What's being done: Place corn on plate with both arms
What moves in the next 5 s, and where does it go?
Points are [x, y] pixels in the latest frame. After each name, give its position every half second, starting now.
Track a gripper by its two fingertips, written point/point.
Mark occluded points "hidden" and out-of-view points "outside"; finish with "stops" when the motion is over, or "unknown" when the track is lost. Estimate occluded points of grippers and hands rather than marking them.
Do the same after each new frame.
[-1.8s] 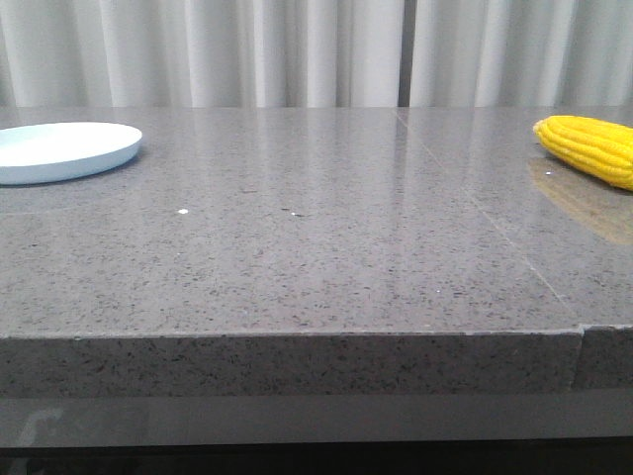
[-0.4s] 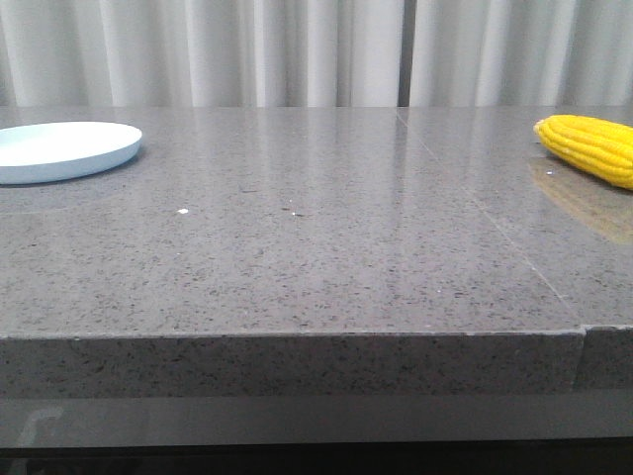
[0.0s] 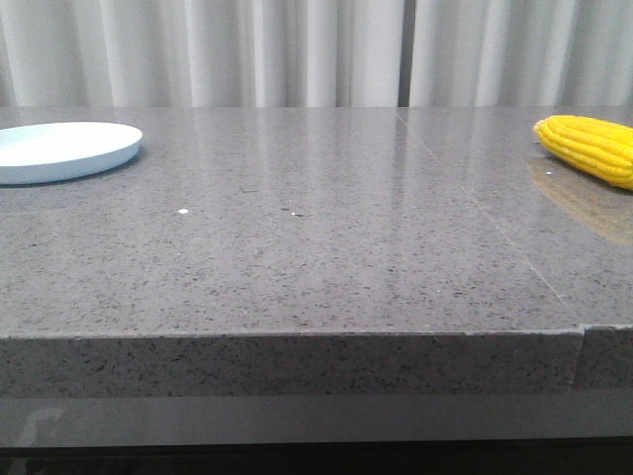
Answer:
light blue plate: [47, 152] [47, 152] [47, 152] [47, 152] [47, 152] [49, 152] [51, 152] [56, 142] [119, 146] [214, 166] [308, 186]
robot's left gripper: outside outside outside outside outside outside outside outside [18, 39]/[19, 39] [175, 89]/[177, 88] [222, 151]/[235, 148]

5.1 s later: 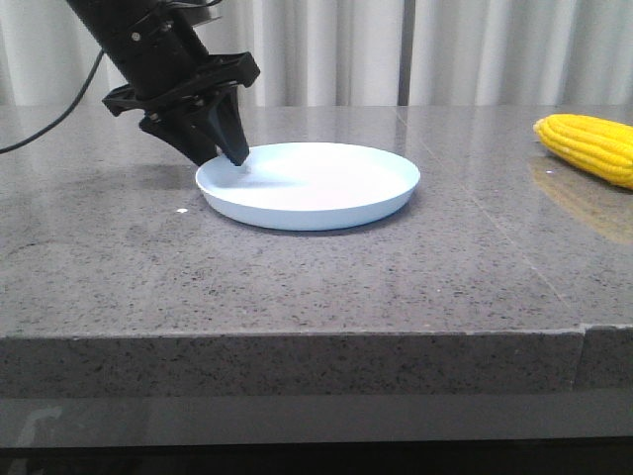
yellow corn cob: [599, 151] [599, 151] [599, 151] [599, 151] [599, 151] [599, 151] [600, 152] [597, 116] [491, 50] [372, 98] [336, 163]
robot's left gripper: [215, 151]/[239, 145] [172, 3]/[214, 3] outside outside outside stops
robot's right gripper: outside outside outside outside outside outside [567, 144]/outside [574, 147]/[617, 145] [460, 35]/[504, 34] [308, 93]/[352, 100] [292, 143]/[356, 148]

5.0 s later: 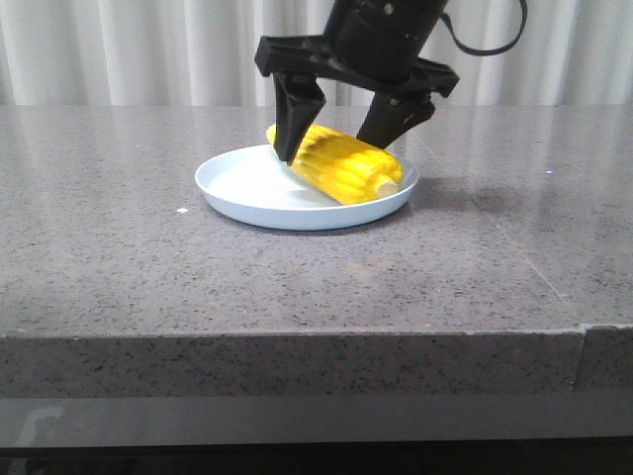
robot's right gripper: [292, 144]/[356, 149] outside outside outside outside stops

